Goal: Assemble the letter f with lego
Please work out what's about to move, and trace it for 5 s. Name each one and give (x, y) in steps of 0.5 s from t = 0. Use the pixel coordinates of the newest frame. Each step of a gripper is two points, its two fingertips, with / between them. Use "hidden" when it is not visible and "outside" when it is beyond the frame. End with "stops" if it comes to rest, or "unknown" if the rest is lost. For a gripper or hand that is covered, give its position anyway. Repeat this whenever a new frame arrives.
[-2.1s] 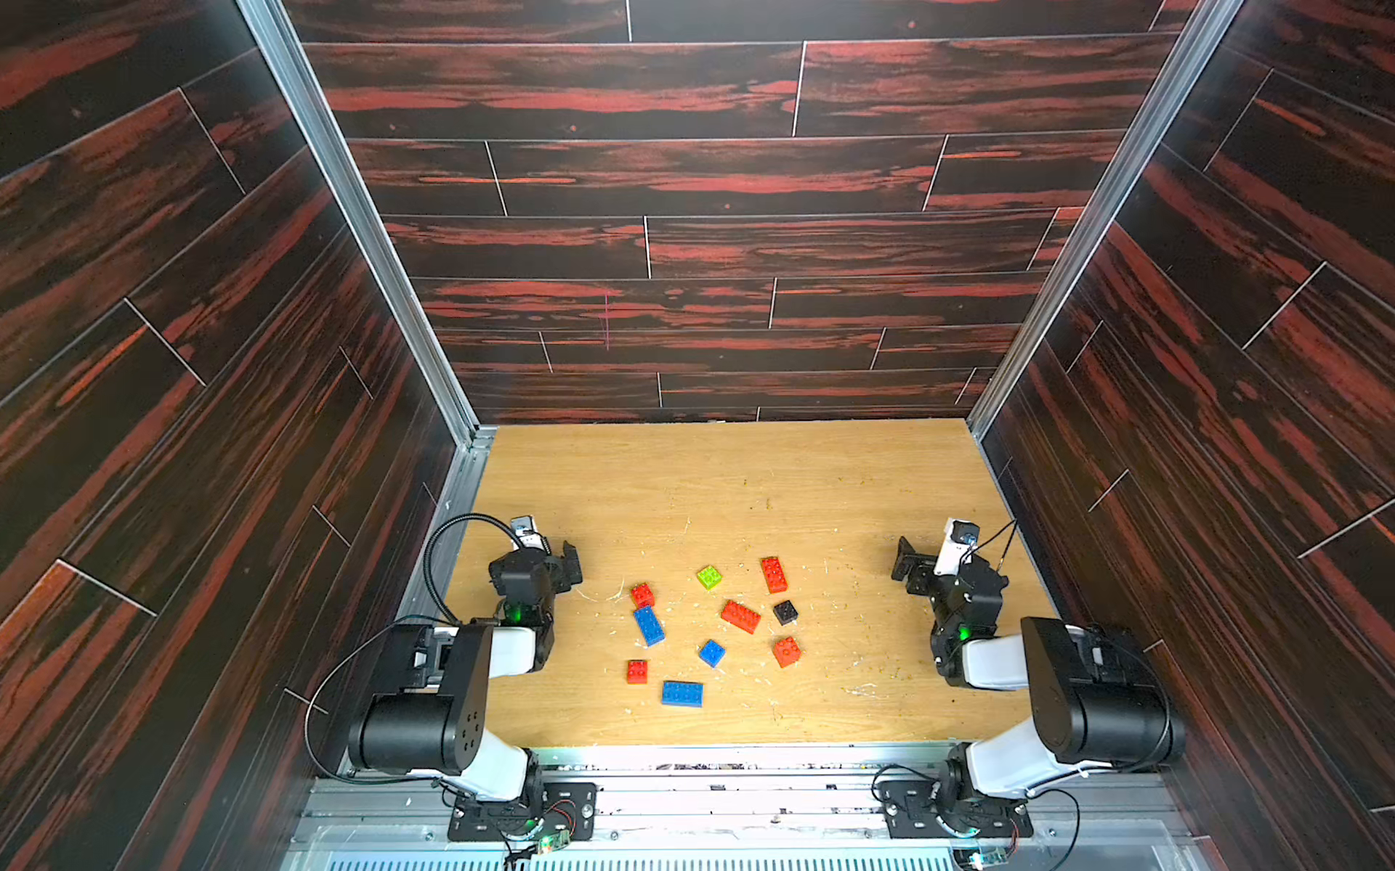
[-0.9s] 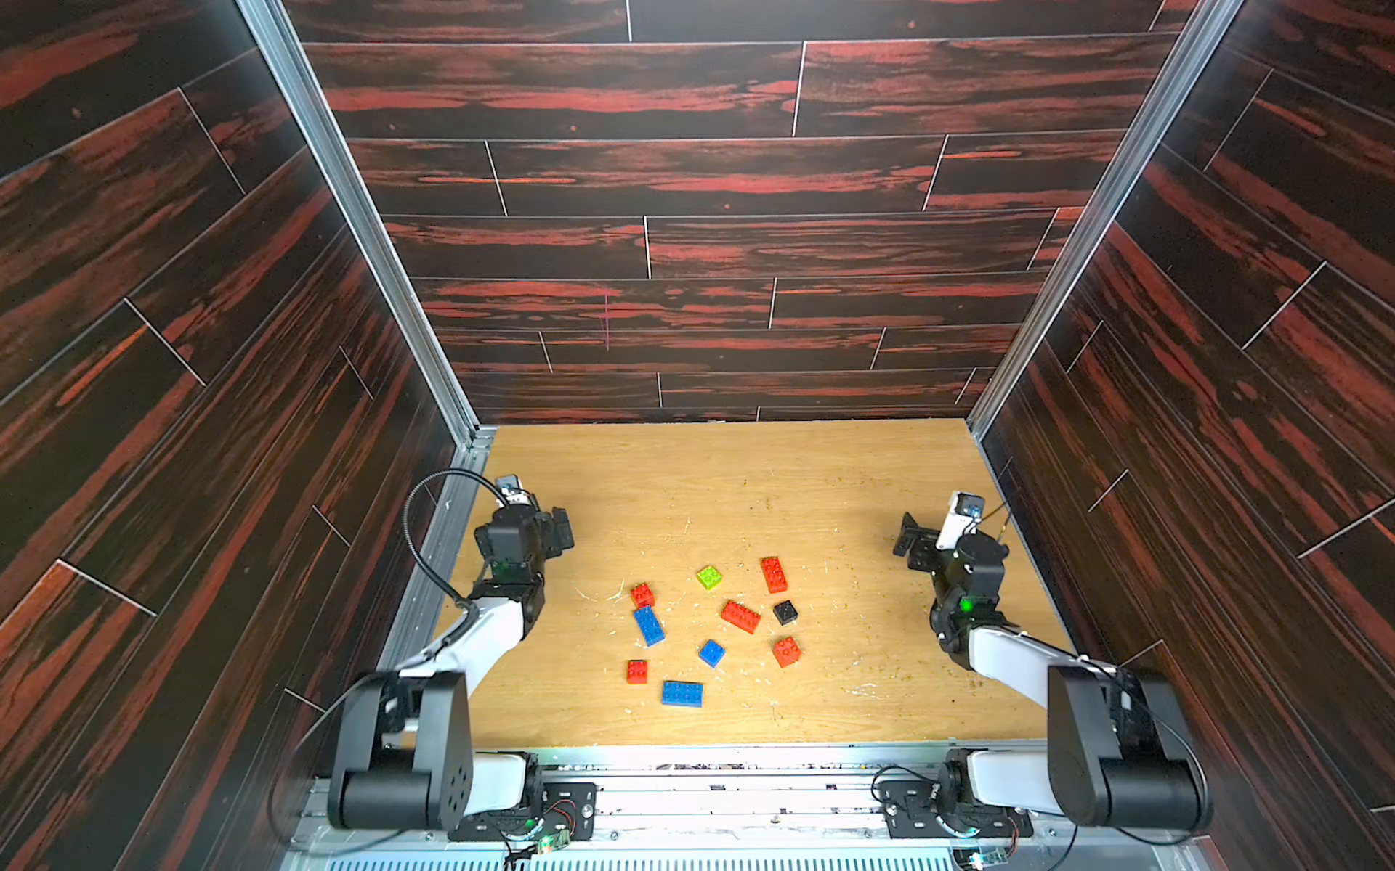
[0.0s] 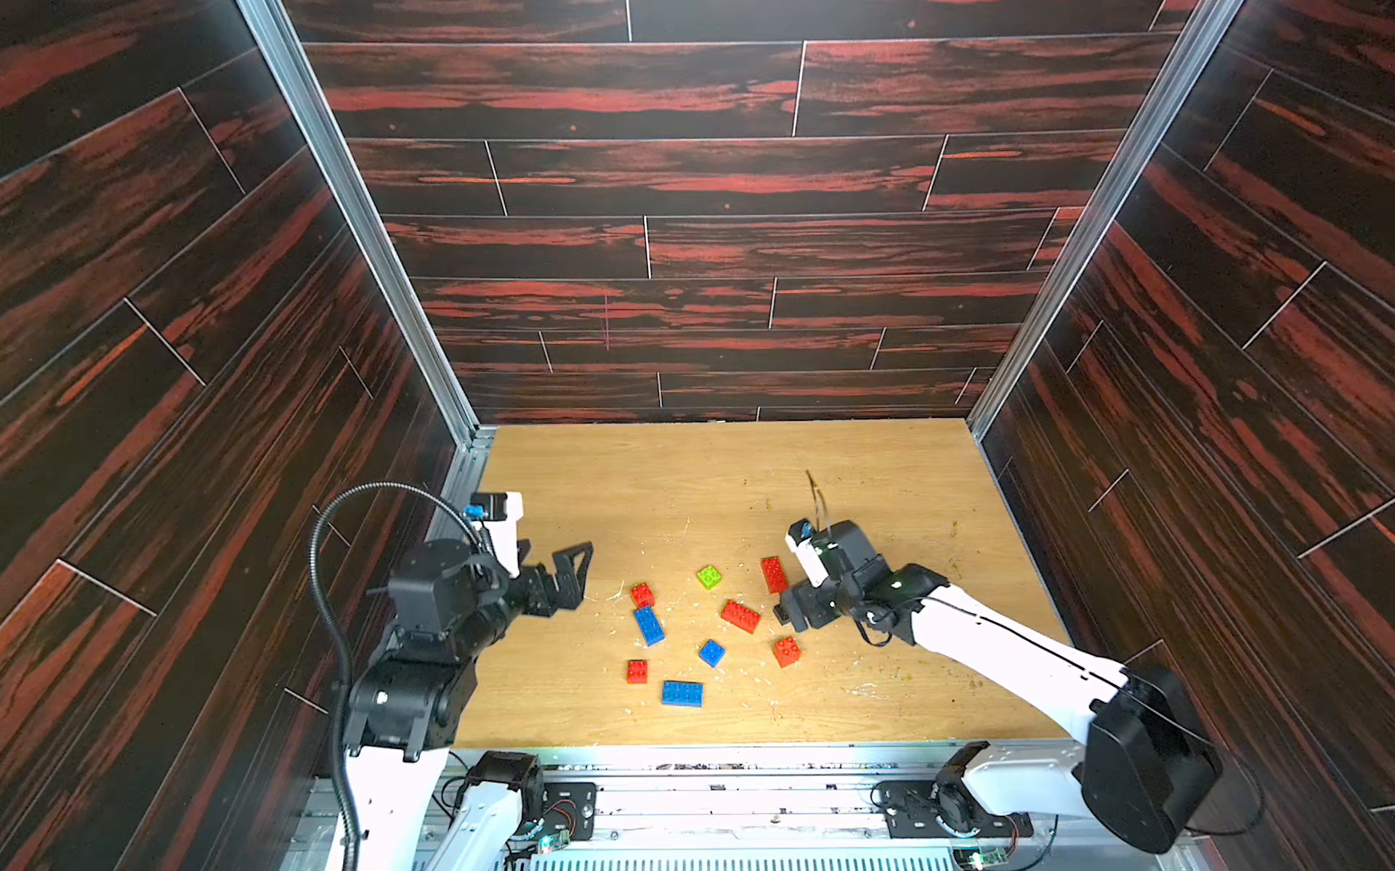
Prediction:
orange square lego brick: (787, 651) (787, 651) (787, 651) (787, 651) (784, 651) (780, 652) (768, 659) (756, 665) (745, 663) (738, 648) (738, 625)
robot's left gripper: (530, 543)/(590, 546) (541, 587)/(599, 599) (566, 611)/(619, 636) (593, 628)/(638, 671) stops
robot's right gripper: (782, 603)/(826, 578) (780, 649)/(814, 629) (779, 659)/(806, 643) (779, 657)/(802, 644) (779, 654)/(796, 644) (776, 652)/(791, 644) (757, 638)/(770, 626) (752, 667)/(757, 649) (746, 669)/(748, 651) (737, 653)/(739, 635) (737, 630)/(740, 614)

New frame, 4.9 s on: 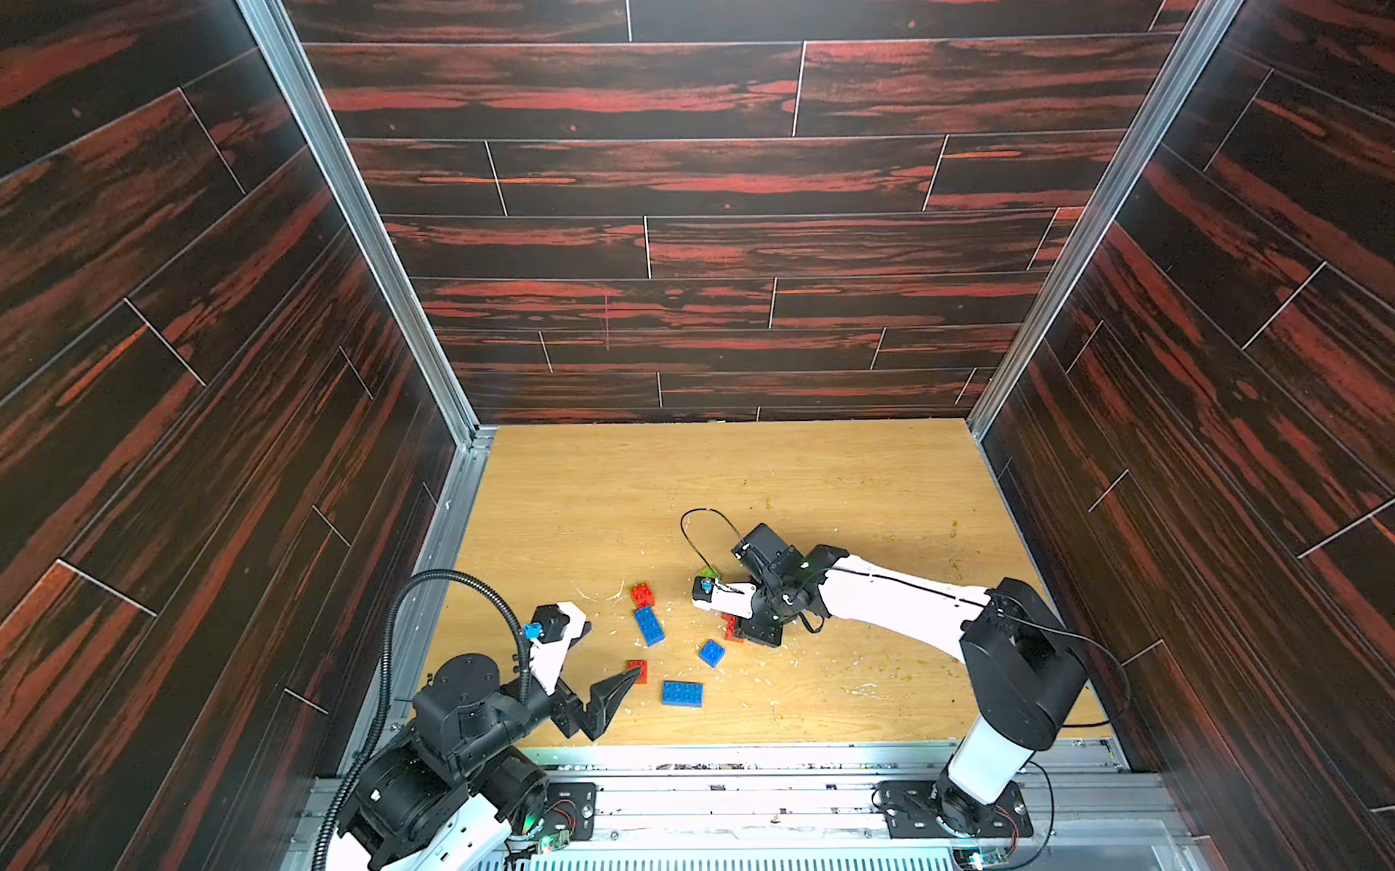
orange square lego brick: (737, 629) (743, 610) (743, 588) (741, 615) (743, 622) (742, 628) stops
long red lego brick: (741, 616) (745, 601) (748, 579) stops
robot's right gripper: (736, 634)/(739, 618) (744, 615)/(748, 599) (745, 593)/(749, 578) (738, 626)/(739, 610) (744, 633)/(743, 616) (742, 636)/(741, 619) (741, 639)/(740, 620) (741, 645)/(740, 623) (740, 646)/(740, 621) (736, 610)/(737, 584) (746, 573)/(750, 549)

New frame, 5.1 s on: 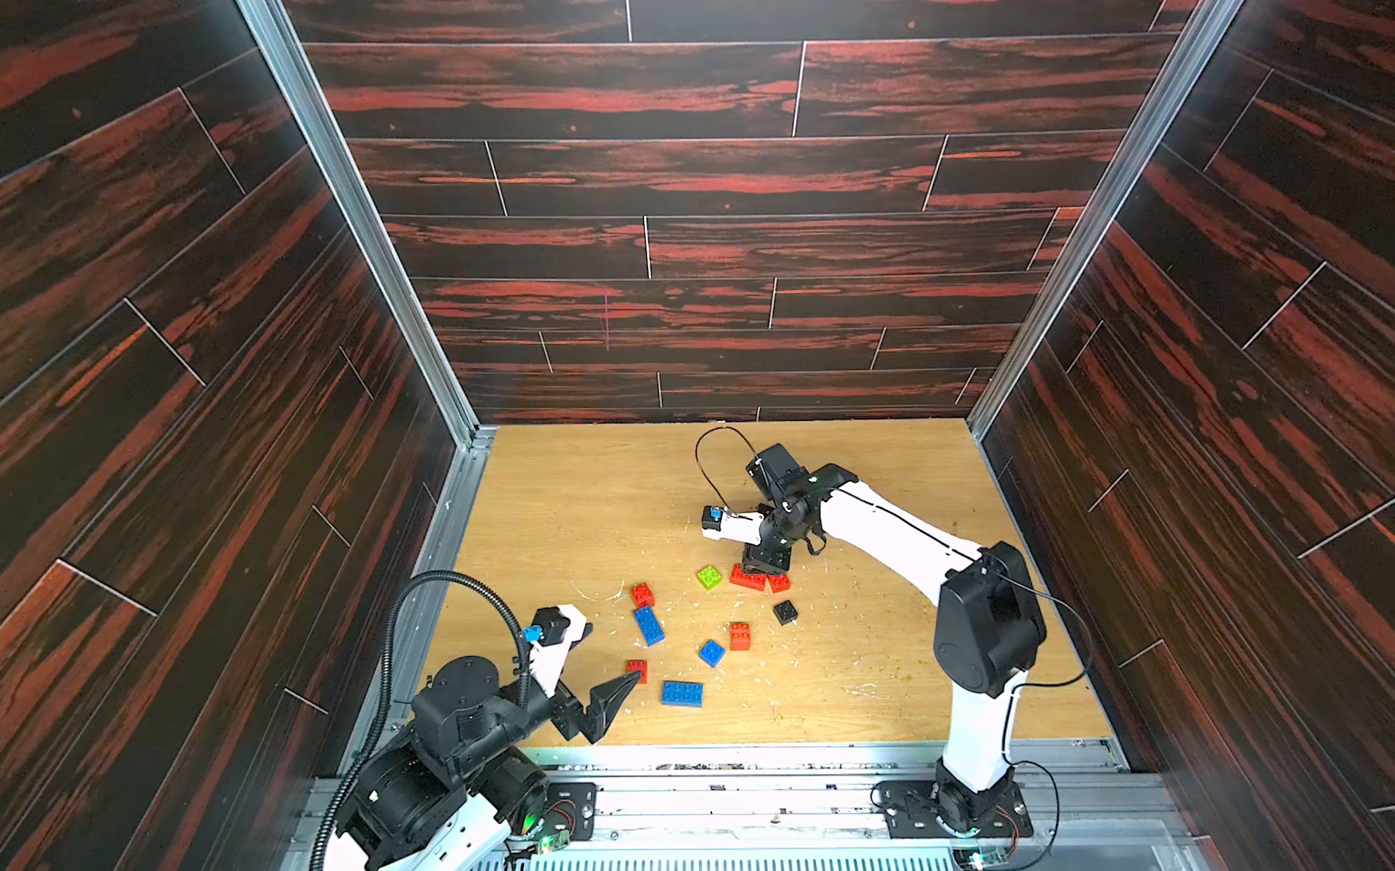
long red lego brick: (748, 577) (748, 577) (748, 577) (748, 578) (748, 579) (747, 577) (745, 581) (744, 595) (742, 611) (740, 620) (739, 623)
robot's right gripper: (745, 571)/(749, 548) (745, 576)/(749, 554) (747, 579)/(752, 558) (747, 589)/(752, 568) (745, 584)/(749, 564) (746, 588)/(750, 572) (746, 585)/(749, 572) (744, 596)/(745, 580) (740, 622)/(740, 606) stops

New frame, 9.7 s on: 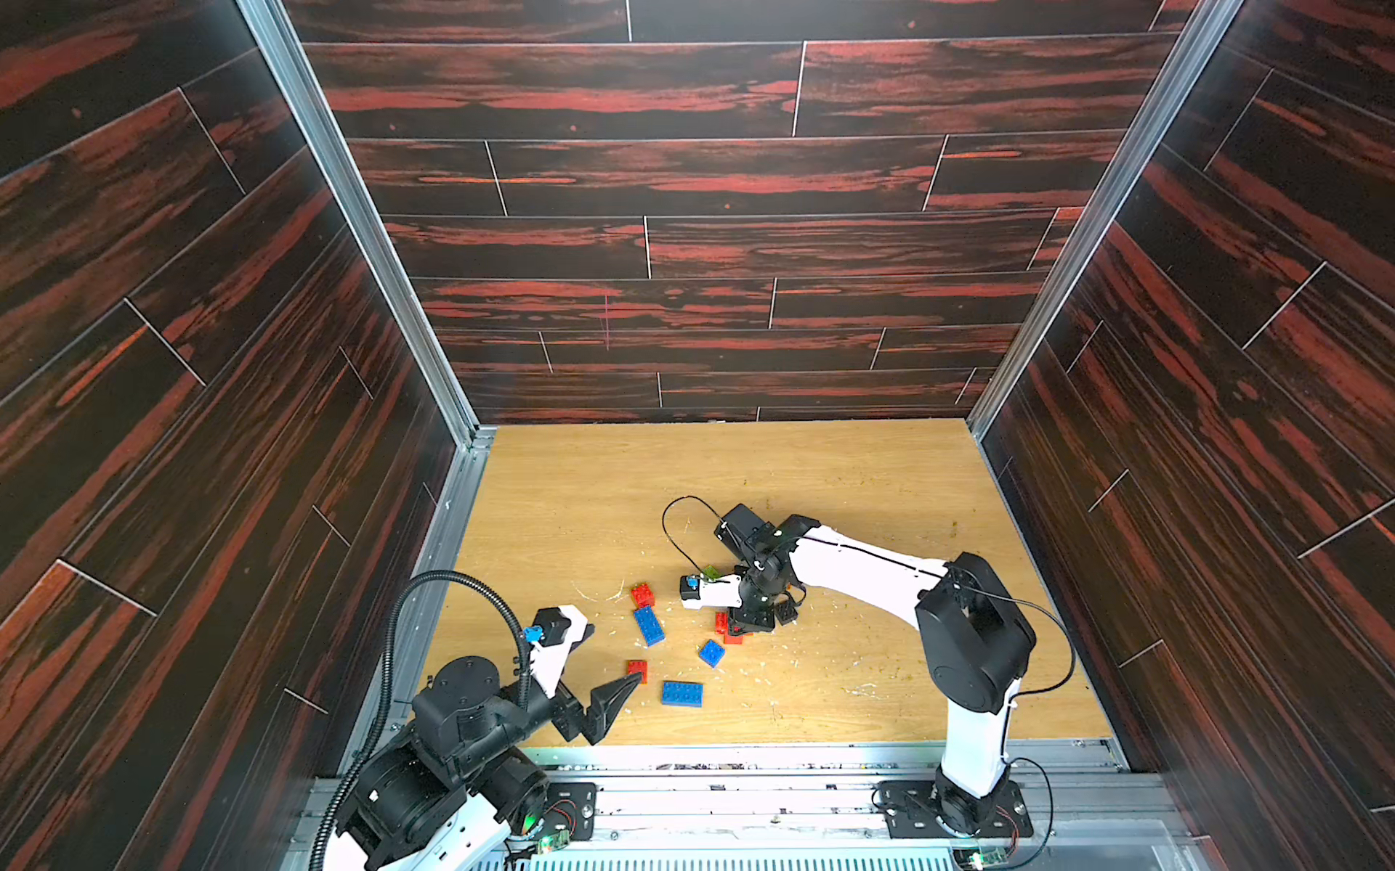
robot's right gripper: (732, 634)/(732, 618) (729, 634)/(729, 618) (729, 635)/(730, 618) (729, 634)/(729, 617) (730, 633)/(730, 616) (732, 633)/(733, 611) (728, 629)/(730, 602) (735, 621)/(738, 594) (749, 619)/(758, 593) (785, 590)/(801, 573) (782, 613)/(799, 597)

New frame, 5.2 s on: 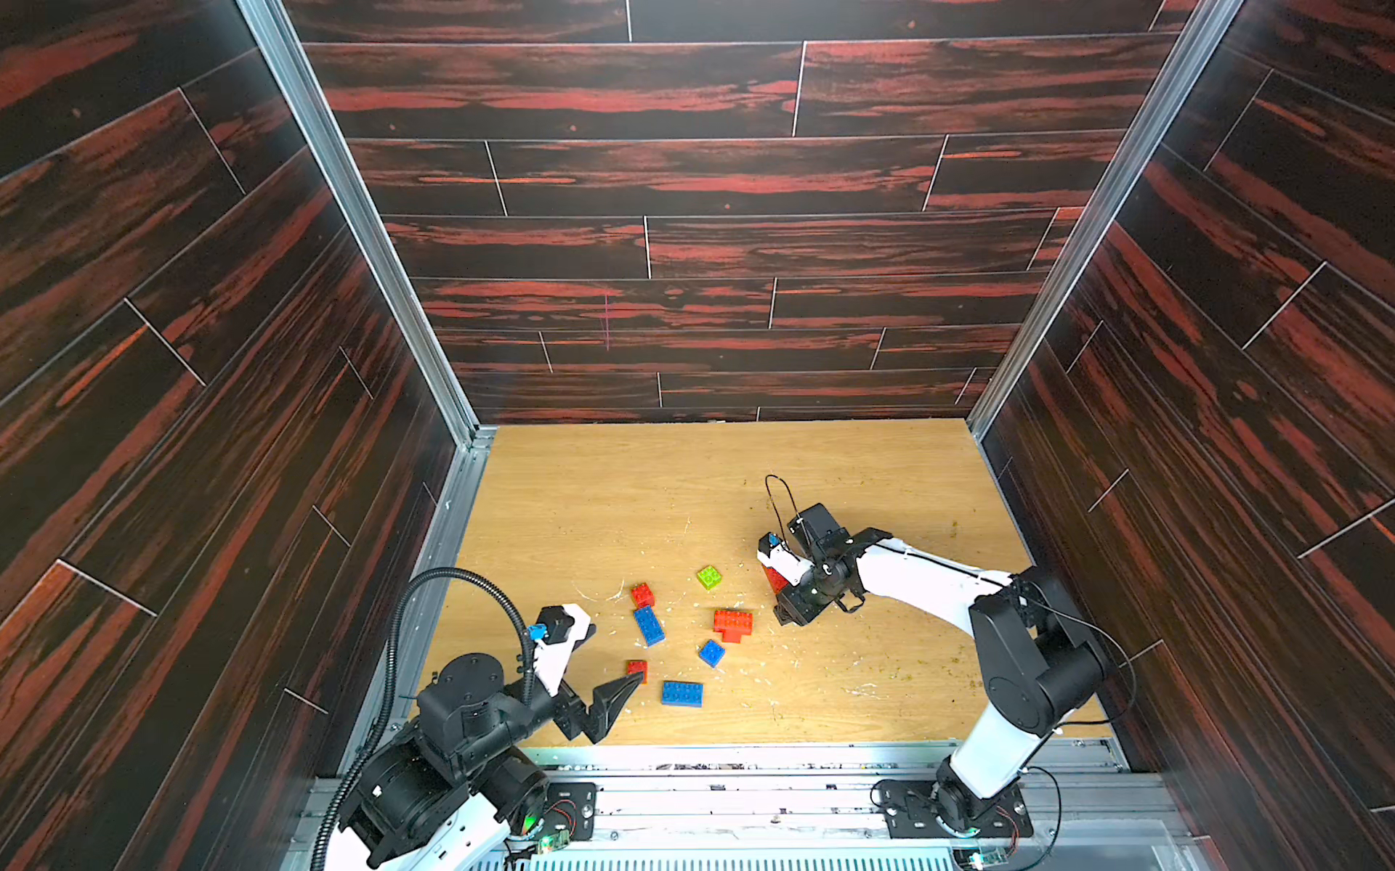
black square lego brick: (785, 612) (785, 612) (785, 612) (781, 608) (775, 590) (765, 590) (754, 596) (743, 597) (738, 602) stops
robot's right gripper: (781, 614)/(798, 599) (774, 620)/(790, 605) (778, 622)/(791, 609) (777, 619)/(787, 609) (769, 596)/(778, 583) (759, 589)/(764, 573) (750, 608)/(752, 591) (741, 609)/(741, 592) (734, 614)/(734, 597) stops

